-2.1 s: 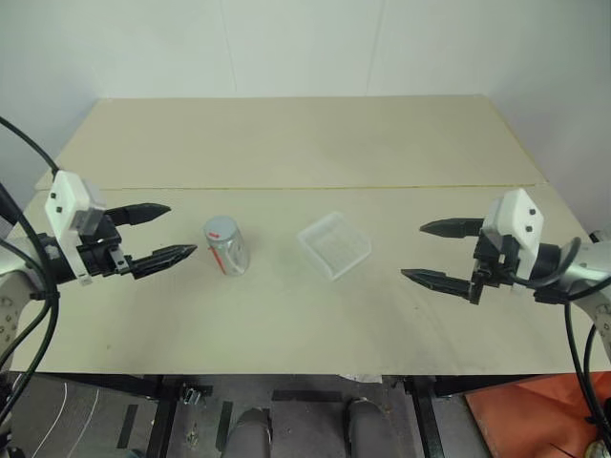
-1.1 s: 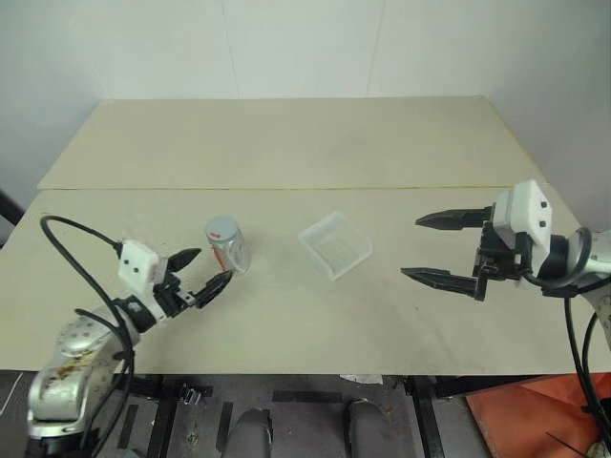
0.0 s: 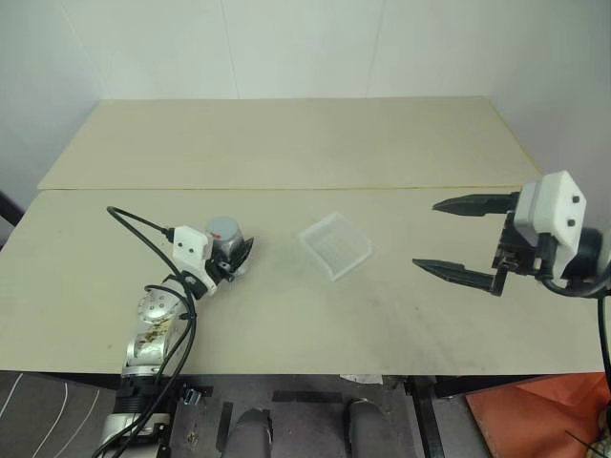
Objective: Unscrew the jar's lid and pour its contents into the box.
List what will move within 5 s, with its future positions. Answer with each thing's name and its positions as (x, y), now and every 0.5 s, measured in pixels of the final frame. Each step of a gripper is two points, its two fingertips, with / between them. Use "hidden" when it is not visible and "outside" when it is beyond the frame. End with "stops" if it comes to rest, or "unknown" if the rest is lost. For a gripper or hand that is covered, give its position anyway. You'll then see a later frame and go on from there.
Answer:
silver jar with red stripe: (227, 248) (248, 223) (291, 219) (298, 218) (291, 226) (283, 233) (280, 213) (288, 217) (284, 216) (280, 216) (278, 216)
gray lid with red mark: (222, 230) (242, 197) (290, 190) (297, 190) (290, 198) (282, 205) (277, 185) (287, 189) (283, 189) (278, 188) (277, 188)
left gripper: (254, 238)/(219, 226) (279, 225)/(266, 206) (323, 230)/(314, 205) (329, 231)/(324, 206) (322, 243)/(318, 216) (314, 252)/(311, 222) (311, 225)/(305, 199) (319, 230)/(314, 204) (315, 230)/(311, 204) (311, 230)/(306, 204) (309, 230)/(304, 204)
right gripper: (411, 260)/(432, 208) (348, 237)/(365, 187) (284, 204)/(306, 158) (276, 206)/(293, 170) (277, 217)/(282, 179) (281, 228)/(280, 181) (295, 201)/(318, 159) (256, 198)/(282, 158) (266, 200)/(292, 162) (277, 200)/(304, 162) (271, 203)/(296, 163)

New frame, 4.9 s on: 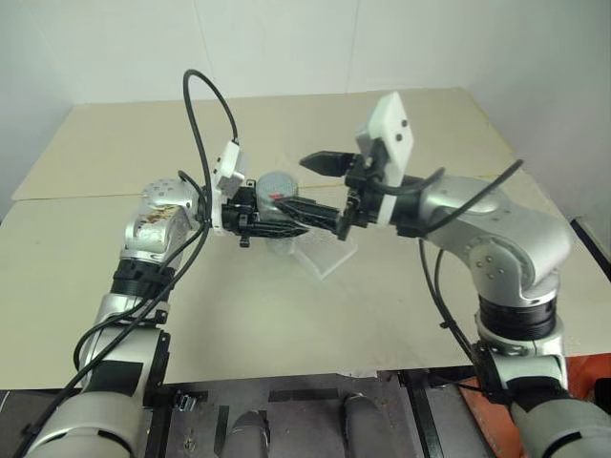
silver jar with red stripe: (279, 216) (277, 216) (274, 216) (266, 215) (282, 219) (274, 217) (266, 217) (269, 218) (272, 217) (275, 216) (274, 220)
gray lid with red mark: (277, 188) (275, 188) (272, 188) (263, 188) (280, 193) (271, 189) (262, 189) (265, 190) (268, 189) stops
left gripper: (309, 230)/(305, 204) (307, 230)/(303, 205) (305, 230)/(301, 205) (297, 230)/(298, 206) (312, 235)/(307, 209) (305, 232)/(302, 206) (297, 231)/(296, 208) (299, 233)/(300, 209) (303, 232)/(301, 207) stops
right gripper: (272, 202)/(298, 162) (265, 203)/(290, 165) (263, 206)/(288, 169) (317, 176)/(347, 147) (264, 206)/(290, 165) (257, 205)/(282, 167) (279, 198)/(303, 161) (289, 191)/(316, 155) (267, 198)/(294, 161) (249, 203)/(275, 166) (246, 197)/(267, 169)

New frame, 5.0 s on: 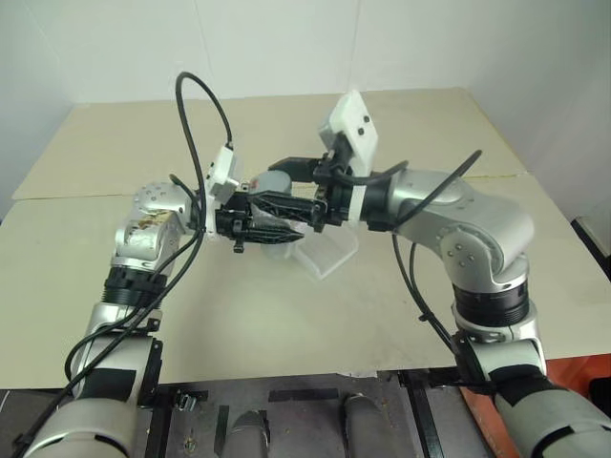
silver jar with red stripe: (274, 220) (268, 221) (253, 195) (285, 179) (296, 161) (298, 161) (280, 162) (264, 182) (323, 191) (337, 185) (279, 153)
gray lid with red mark: (270, 187) (360, 155) (402, 266) (411, 268) stops
left gripper: (305, 236)/(302, 211) (298, 236)/(298, 212) (284, 203)/(275, 181) (302, 159)/(293, 178) (317, 140)/(307, 162) (314, 140)/(305, 162) (294, 162)/(267, 140) (282, 181)/(253, 170) (348, 193)/(336, 195) (365, 185)/(355, 192) (301, 151)/(271, 144)
right gripper: (246, 197)/(267, 169) (336, 158)/(359, 141) (382, 264)/(401, 254) (367, 249)/(391, 227) (363, 247)/(387, 222) (363, 242)/(388, 216) (362, 237)/(387, 212) (355, 236)/(382, 212) (372, 241)/(396, 213) (376, 240)/(401, 211) (378, 235)/(403, 208)

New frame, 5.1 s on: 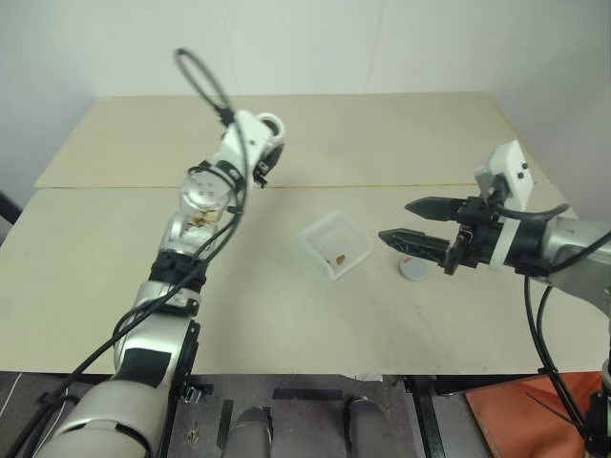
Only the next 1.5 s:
silver jar with red stripe: (264, 145) (243, 208) (245, 218) (245, 220)
left gripper: (284, 143)/(250, 133) (263, 200)/(229, 195) (244, 233)/(213, 213) (212, 254)/(187, 214)
right gripper: (378, 234)/(404, 207) (371, 227)/(397, 201) (370, 238)/(395, 211) (376, 249)/(400, 219)

